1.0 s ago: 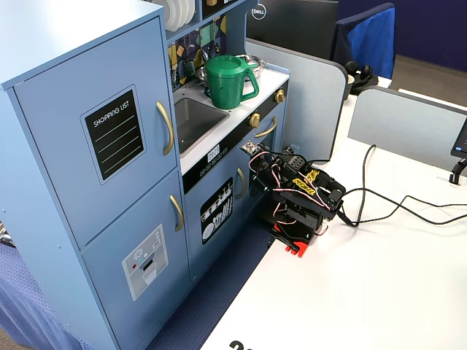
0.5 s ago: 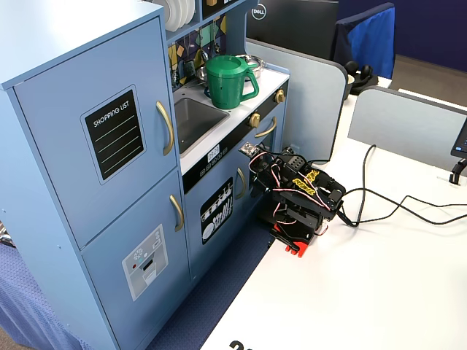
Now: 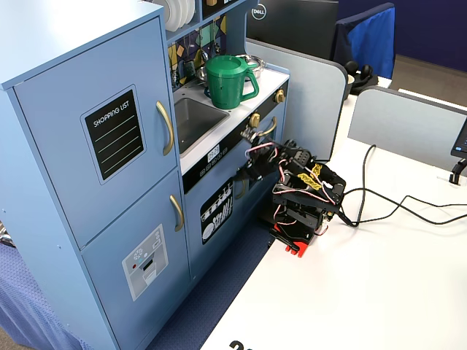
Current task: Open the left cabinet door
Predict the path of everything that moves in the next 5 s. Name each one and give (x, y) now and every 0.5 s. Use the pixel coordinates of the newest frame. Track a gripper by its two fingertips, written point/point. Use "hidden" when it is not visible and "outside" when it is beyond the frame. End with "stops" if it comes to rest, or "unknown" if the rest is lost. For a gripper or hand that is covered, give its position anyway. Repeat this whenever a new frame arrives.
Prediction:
blue cabinet door with shopping list: (109, 130) (109, 130) (109, 130) (109, 130) (109, 130) (109, 130) (109, 130) (123, 138) stops
black robot gripper: (233, 180)/(235, 176) (223, 144)/(226, 136) (204, 135)/(209, 127) (182, 142)/(188, 128) (177, 139)/(180, 121) (174, 143)/(176, 128) (162, 149)/(161, 134) (178, 173)/(175, 152) (198, 166)/(195, 147) (195, 160)/(195, 142) (188, 155)/(189, 138)

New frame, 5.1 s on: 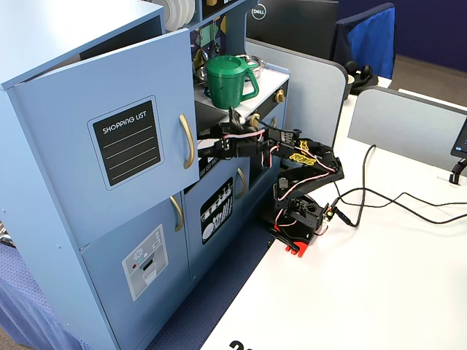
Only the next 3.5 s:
blue cabinet door with shopping list: (120, 136) (127, 147) (134, 157) (136, 162) stops
black robot gripper: (186, 154)/(188, 137) (196, 174)/(196, 157) (207, 194)/(205, 177) (225, 188)/(224, 178) (247, 182)/(248, 178) (253, 193)/(255, 190) (251, 196)/(253, 193) (251, 197)/(253, 194)

